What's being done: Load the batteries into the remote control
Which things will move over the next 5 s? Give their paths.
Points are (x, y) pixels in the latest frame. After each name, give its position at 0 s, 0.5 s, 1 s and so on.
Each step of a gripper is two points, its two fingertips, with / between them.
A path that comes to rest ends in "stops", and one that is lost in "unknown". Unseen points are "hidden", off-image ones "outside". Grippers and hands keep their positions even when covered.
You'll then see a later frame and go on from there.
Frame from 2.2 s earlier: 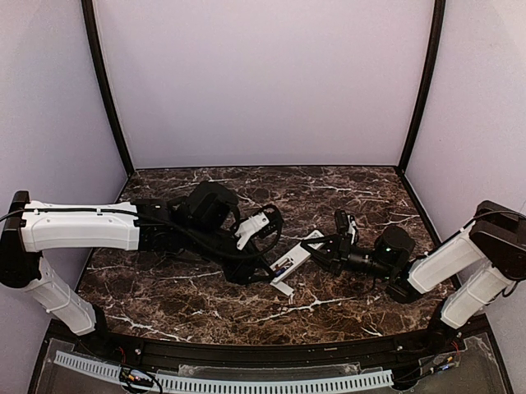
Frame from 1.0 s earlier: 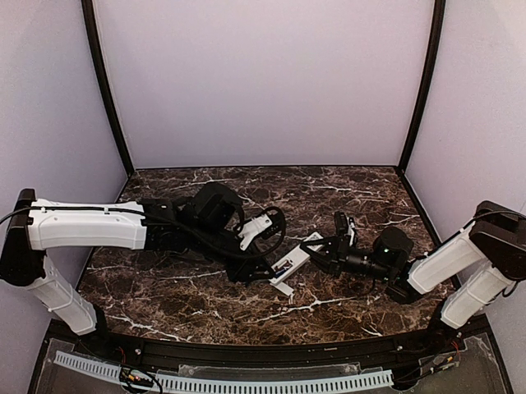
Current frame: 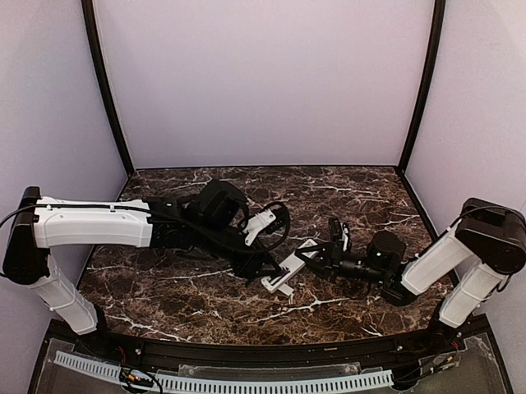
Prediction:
white remote control: (290, 265) (294, 261) (297, 257) (298, 256) (296, 261) (289, 285) (283, 307) stops
robot's left gripper: (273, 262)/(279, 271) (265, 250)/(277, 266) (273, 263)/(285, 282) (275, 265)/(283, 275) (269, 274)/(275, 285) (261, 298)/(265, 310) (260, 308)/(263, 320) (261, 300)/(265, 318) (272, 295)/(272, 310) (273, 305)/(273, 316) (274, 310)/(274, 315)
robot's right gripper: (296, 253)/(296, 256) (297, 253)/(297, 257) (302, 247)/(302, 250) (305, 247)/(306, 252) (329, 231)/(328, 247) (333, 254)/(343, 265) (323, 269)/(334, 275) stops

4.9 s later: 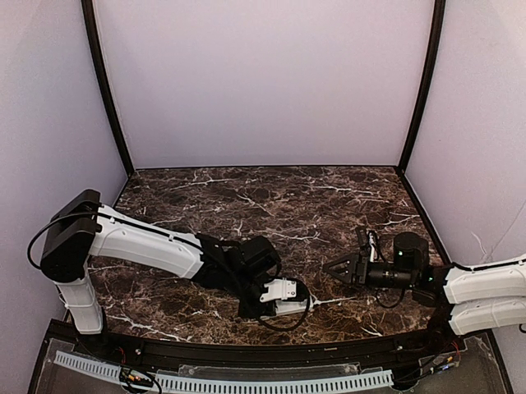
purple battery: hidden hidden hidden hidden hidden (214, 286) (214, 286) (213, 285) (213, 283) (224, 287) (240, 294)
robot's left gripper: (274, 309)/(274, 315) (278, 305)/(278, 309) (254, 272)/(255, 276) (221, 275)/(224, 280) (219, 276)/(225, 285) (206, 280)/(211, 292) (212, 274)/(215, 284) (211, 279)/(213, 287) (212, 279)/(214, 283) (215, 279)/(215, 282) (245, 274)/(245, 277)

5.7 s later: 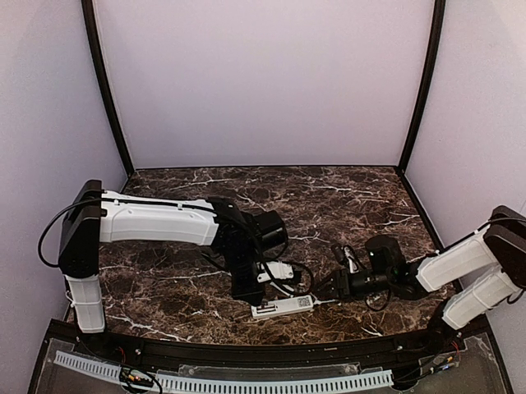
robot's left gripper: (257, 303)/(258, 305) (261, 306)/(262, 309) (263, 311)/(263, 313) (265, 313)/(265, 315) (266, 315)/(267, 317) (266, 315)/(267, 317) (266, 314)/(267, 317) (273, 314)/(275, 318) (271, 299)/(275, 309) (254, 291)/(256, 300) (247, 296)/(247, 305)
robot's right gripper: (312, 290)/(320, 293) (308, 296)/(314, 298) (307, 299)/(313, 300) (306, 300)/(311, 301) (307, 299)/(310, 300) (306, 296)/(309, 297) (307, 296)/(309, 297) (307, 297)/(309, 298) (305, 302)/(308, 303) stops

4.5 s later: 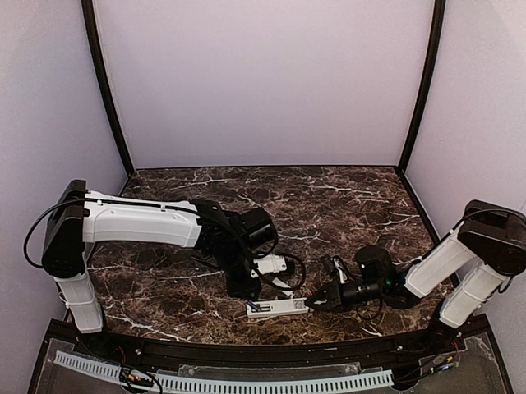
robot's left gripper: (254, 291)/(256, 300) (247, 296)/(247, 305) (250, 299)/(250, 307) (251, 302)/(250, 309) (250, 305)/(249, 312) (251, 310)/(251, 312) (255, 313)/(254, 315) (259, 303)/(258, 310) (265, 305)/(265, 312) stops

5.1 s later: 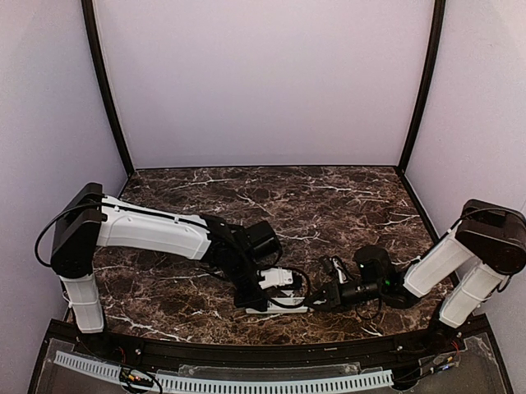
robot's left gripper: (264, 305)/(265, 310) (265, 299)/(265, 305) (266, 306)/(267, 311) (271, 306)/(272, 311) (272, 310)/(273, 311) (275, 299)/(276, 301) (281, 274)/(282, 276) (253, 254)/(254, 256) (249, 254)/(254, 261) (243, 260)/(245, 264) (248, 259)/(251, 264)
robot's right gripper: (304, 303)/(307, 304) (304, 303)/(307, 304) (305, 304)/(308, 305) (305, 304)/(308, 305) (305, 304)/(309, 305) (306, 299)/(310, 300) (308, 276)/(313, 277) (315, 277)/(321, 279) stops

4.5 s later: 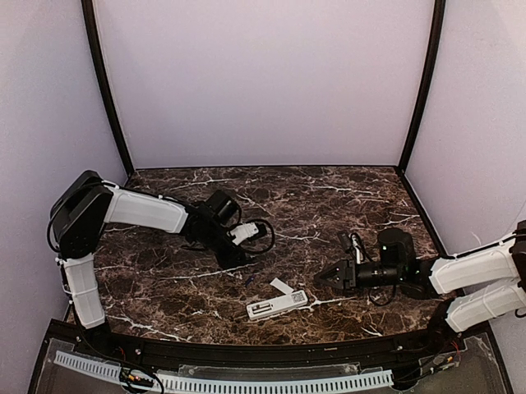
purple battery: (250, 261) (250, 261) (252, 264) (255, 286) (254, 306) (257, 309) stops
robot's left gripper: (243, 260)/(246, 264) (248, 258)/(251, 264) (249, 260)/(250, 262) (251, 287)/(251, 289) (249, 307)/(250, 309) (255, 309)/(256, 310) (258, 310)/(259, 312) (259, 312)/(260, 313) (260, 313)/(263, 318) (260, 308)/(264, 314) (259, 299)/(262, 305)
robot's right gripper: (315, 278)/(321, 280) (315, 278)/(321, 280) (316, 282)/(322, 283) (311, 289)/(318, 290) (305, 294)/(312, 295) (303, 295)/(310, 295) (302, 295)/(309, 296) stops

